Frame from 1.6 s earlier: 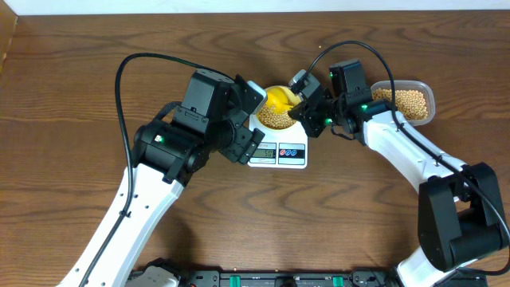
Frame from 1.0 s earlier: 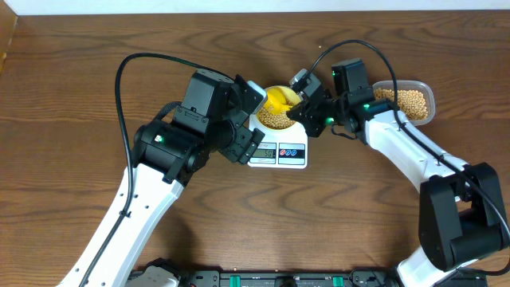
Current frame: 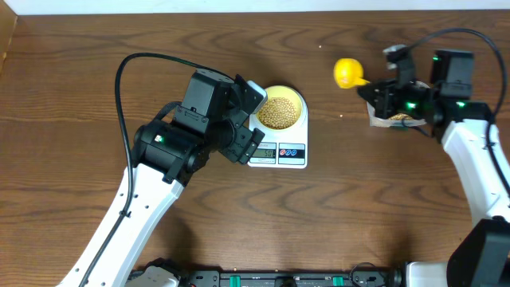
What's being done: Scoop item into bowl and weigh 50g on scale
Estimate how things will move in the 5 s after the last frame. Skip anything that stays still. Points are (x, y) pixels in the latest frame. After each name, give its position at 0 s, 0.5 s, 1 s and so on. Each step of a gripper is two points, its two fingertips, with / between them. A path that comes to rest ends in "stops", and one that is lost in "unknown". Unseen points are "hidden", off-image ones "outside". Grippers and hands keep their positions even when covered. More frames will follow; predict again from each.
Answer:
yellow plastic scoop: (351, 75) (376, 80) (400, 85) (425, 89) hidden hidden hidden (402, 113) stops
robot's right gripper: (363, 90)/(363, 90) (425, 101)/(425, 101) (433, 104)/(433, 104) (427, 105)/(427, 105) (418, 104)/(418, 104) (404, 111)/(404, 111) (396, 112)/(403, 116) (384, 108)/(416, 120) (383, 110)/(421, 119) (396, 103)/(439, 107) (396, 103)/(439, 107)

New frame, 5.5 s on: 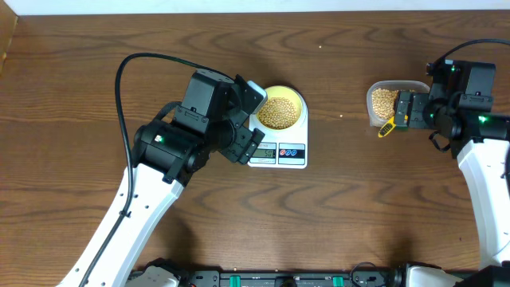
robot's left gripper: (232, 114)/(260, 136) (232, 114)/(260, 136) (232, 114)/(260, 136) (232, 114)/(260, 136) (232, 114)/(260, 136) (231, 115)/(259, 137) (205, 151)/(236, 177) (195, 163)/(227, 181) (184, 153)/(217, 166) (161, 159)/(195, 164) (150, 162)/(183, 161)

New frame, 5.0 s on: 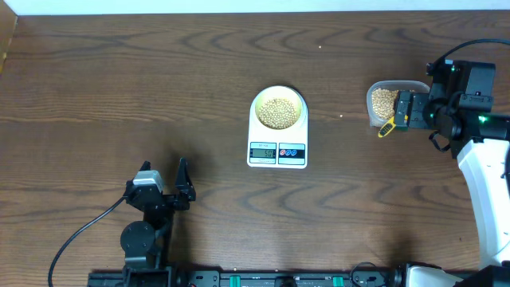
robot's right gripper: (396, 103)/(439, 107) (396, 103)/(439, 107) (396, 103)/(439, 107) (396, 103)/(439, 107) (401, 99)/(446, 103) (408, 94)/(458, 96) (407, 103)/(460, 103) (402, 126)/(454, 126) (396, 148)/(445, 148) (387, 159)/(432, 160) (387, 160)/(432, 160)

